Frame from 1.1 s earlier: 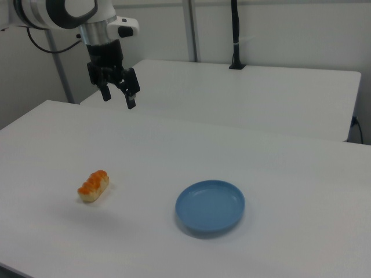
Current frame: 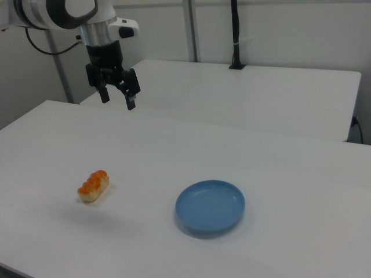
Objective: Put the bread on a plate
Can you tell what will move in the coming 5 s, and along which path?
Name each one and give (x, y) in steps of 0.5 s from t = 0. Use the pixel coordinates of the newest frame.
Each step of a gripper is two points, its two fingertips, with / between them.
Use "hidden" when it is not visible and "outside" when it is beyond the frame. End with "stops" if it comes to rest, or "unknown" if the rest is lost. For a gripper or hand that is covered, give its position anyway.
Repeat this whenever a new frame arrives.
orange-topped bread roll: (93, 186) (93, 186) (93, 186) (93, 186) (93, 186) (94, 180) (95, 174) (96, 167) (138, 149) (179, 169) (208, 191)
gripper: (131, 108)/(107, 103) (127, 109)/(103, 104) (111, 122)/(87, 118) (101, 149)/(78, 145) (103, 174)/(81, 173) (99, 187)/(83, 186) (91, 188)/(87, 188) (95, 173)/(92, 173) (138, 145)/(135, 145) (185, 168)/(182, 167) (212, 193)/(208, 192)

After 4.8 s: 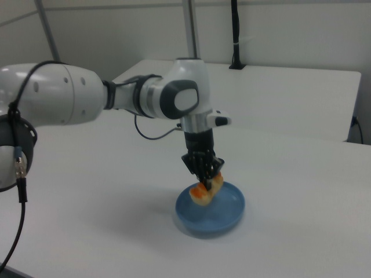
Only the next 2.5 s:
orange-topped bread roll: (206, 188) (212, 197) (218, 206) stops
gripper: (208, 189)/(205, 189) (218, 195)/(203, 191) (223, 182)/(201, 175) (202, 132)/(180, 126) (142, 111)/(120, 107) (139, 112)/(117, 108)

